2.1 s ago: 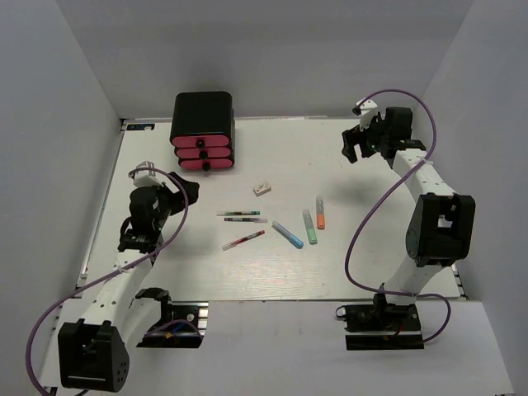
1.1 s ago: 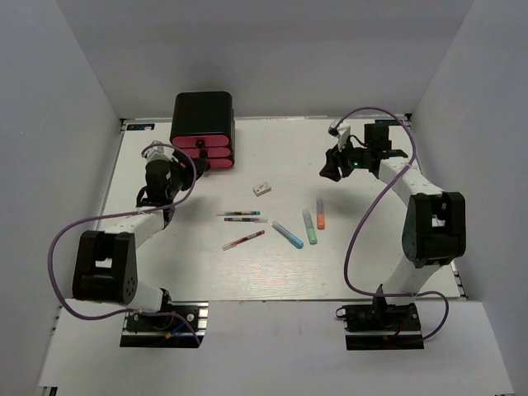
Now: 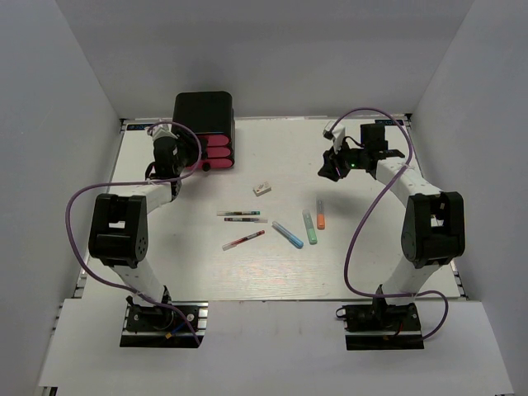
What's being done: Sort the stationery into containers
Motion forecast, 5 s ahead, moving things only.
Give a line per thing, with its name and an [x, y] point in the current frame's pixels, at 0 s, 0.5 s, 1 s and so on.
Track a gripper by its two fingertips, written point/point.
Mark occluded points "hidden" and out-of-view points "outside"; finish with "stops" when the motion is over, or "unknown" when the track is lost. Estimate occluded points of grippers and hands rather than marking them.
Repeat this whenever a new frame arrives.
pink top drawer: [201, 137] [200, 141] [199, 148] [199, 148] [199, 148] [199, 148] [199, 148] [199, 148] [199, 148] [200, 146] [202, 141]
white eraser: [262, 189] [262, 189] [262, 189] [262, 188] [260, 187] [251, 177] [220, 139] [207, 139] [205, 144] [206, 141] [206, 139]
robot's left gripper: [197, 147]/[205, 140] [197, 150]/[203, 146] [191, 166]/[206, 157] [182, 170]/[200, 161] [179, 184]/[197, 175] [181, 193]/[198, 183] [181, 194]/[199, 184] [182, 193]/[199, 183] [190, 189]/[199, 183] [194, 168]/[201, 163] [194, 159]/[200, 153]
robot's right gripper: [318, 173]/[324, 166] [312, 181]/[317, 169] [281, 189]/[277, 170] [267, 196]/[263, 180] [263, 189]/[261, 182] [256, 174]/[256, 167] [219, 144]/[220, 135] [207, 142]/[210, 128] [215, 131]/[215, 131] [264, 126]/[264, 126] [281, 142]/[281, 142]

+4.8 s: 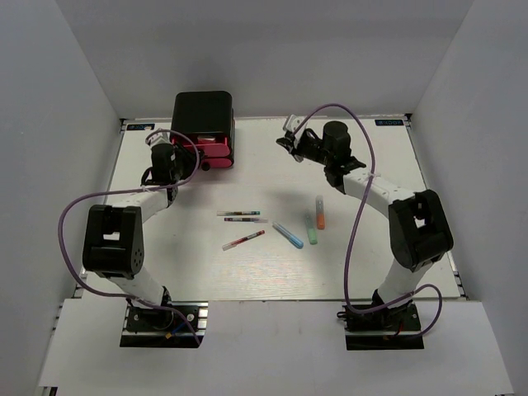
pink top drawer: [200, 144] [203, 137] [207, 134] stops
robot's left gripper: [193, 162]/[200, 157] [194, 154]/[201, 149] [192, 150]/[201, 141] [196, 162]/[200, 158] [199, 158]/[206, 150] [203, 156]/[210, 148] [208, 153]/[212, 148] [207, 165]/[212, 160] [204, 174]/[213, 165] [194, 180]/[206, 174] [189, 205]/[203, 198]
robot's right gripper: [277, 140]/[277, 140] [287, 143]/[287, 143] [293, 149]/[293, 149] [295, 154]/[295, 154] [298, 158]/[298, 158] [300, 158]/[300, 158] [301, 159]/[301, 159] [296, 178]/[300, 166] [295, 197]/[296, 186] [286, 232]/[284, 223] [276, 234]/[278, 223]

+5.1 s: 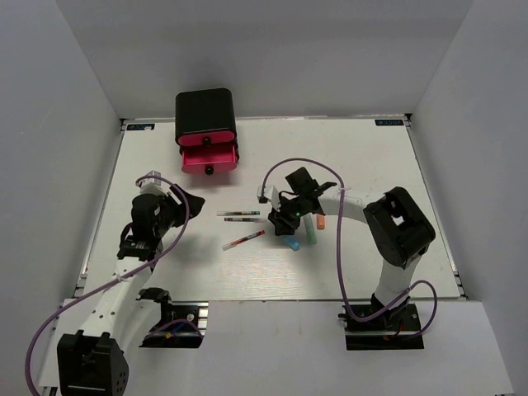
blue highlighter: [285, 236] [281, 223] [253, 183] [218, 154] [212, 149] [206, 160] stops
green highlighter: [309, 227] [309, 227] [309, 227] [309, 227] [309, 227] [309, 227] [309, 227] [309, 227] [309, 227] [305, 227] [296, 225]
robot's left gripper: [189, 206]/[203, 199] [188, 217]/[202, 210] [190, 222]/[204, 215] [190, 223]/[204, 215] [190, 222]/[204, 214] [192, 217]/[206, 210] [222, 198]/[226, 197] [290, 193]/[300, 191] [304, 223]/[318, 223] [300, 224]/[313, 224] [293, 229]/[299, 229]
robot's right gripper: [276, 234]/[277, 224] [272, 231]/[274, 226] [236, 174]/[236, 168] [206, 156]/[206, 150] [201, 150]/[201, 144] [209, 161]/[212, 139] [275, 120]/[275, 120] [320, 192]/[331, 185] [341, 184]/[353, 182] [341, 187]/[354, 185] [338, 189]/[351, 187]

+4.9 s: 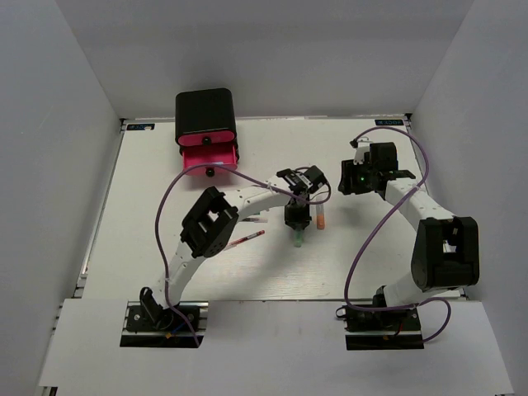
green highlighter: [299, 229] [278, 199] [241, 161] [213, 144] [209, 147] [213, 155] stops
orange highlighter: [320, 213] [320, 213] [320, 213] [320, 213] [320, 213] [320, 213] [321, 213] [324, 212] [285, 166] [227, 156] [215, 143]
robot's left gripper: [295, 228]/[301, 228] [273, 193]/[279, 192] [234, 157]/[237, 151] [209, 146]/[209, 140] [205, 149]/[205, 143] [204, 155]/[204, 140] [198, 153]/[205, 133] [180, 205]/[193, 186] [189, 225]/[201, 206] [191, 226]/[203, 207] [194, 228]/[206, 209]
robot's right gripper: [340, 189]/[352, 187] [327, 196]/[336, 192] [325, 194]/[333, 190] [325, 196]/[333, 191] [325, 197]/[333, 191] [326, 202]/[335, 197] [320, 207]/[331, 201] [317, 207]/[322, 205] [276, 166]/[277, 160] [216, 157]/[216, 150] [207, 147]/[207, 140]

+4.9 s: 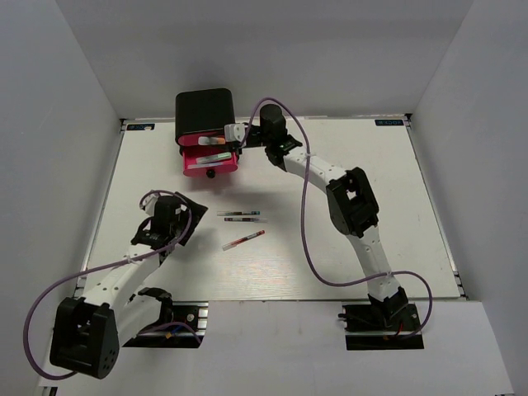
pink middle drawer: [210, 160] [211, 160] [211, 161] [211, 159] [211, 156] [210, 151] [210, 147] stops
orange highlighter: [216, 141] [209, 150] [204, 158] [204, 156] [204, 152] [204, 149] hidden hidden hidden hidden hidden
robot's left gripper: [193, 228]/[205, 208] [196, 222]/[208, 203] [214, 194]/[214, 194] [215, 182]/[215, 182] [209, 173]/[209, 173] [205, 161]/[205, 160] [206, 159]/[207, 155] [209, 172]/[210, 165] [212, 169]/[214, 161] stops
robot's right gripper: [207, 144]/[206, 137] [210, 158]/[208, 141] [228, 149]/[228, 145] [276, 143]/[277, 139] [293, 151]/[297, 141] [296, 161]/[302, 147] [299, 167]/[305, 154] [300, 172]/[305, 159] stops

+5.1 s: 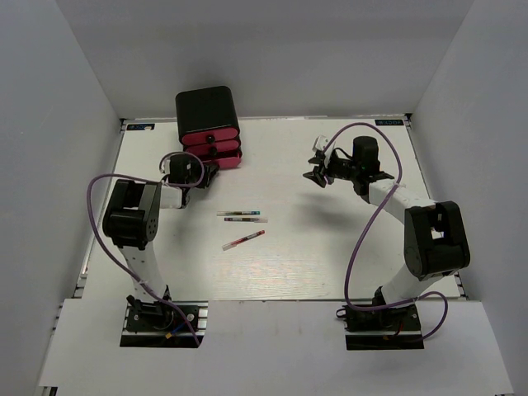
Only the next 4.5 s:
green pen: [238, 213] [238, 213] [238, 213] [238, 213] [238, 213] [233, 207] [219, 169] [214, 162] hidden hidden
robot's left gripper: [214, 171]/[215, 165] [210, 188]/[213, 175] [203, 186]/[205, 181] [188, 218]/[193, 211] [186, 228]/[194, 217] [200, 223]/[211, 217] [211, 230]/[223, 227] [211, 226]/[222, 223] [213, 223]/[227, 219] [238, 219]/[248, 220]
robot's right gripper: [303, 174]/[309, 161] [301, 185]/[305, 169] [275, 210]/[273, 201] [265, 213]/[264, 204] [258, 218]/[257, 208] [249, 213]/[249, 213] [230, 161]/[230, 161] [226, 163]/[226, 163] [226, 169]/[226, 160] [269, 144]/[269, 143]

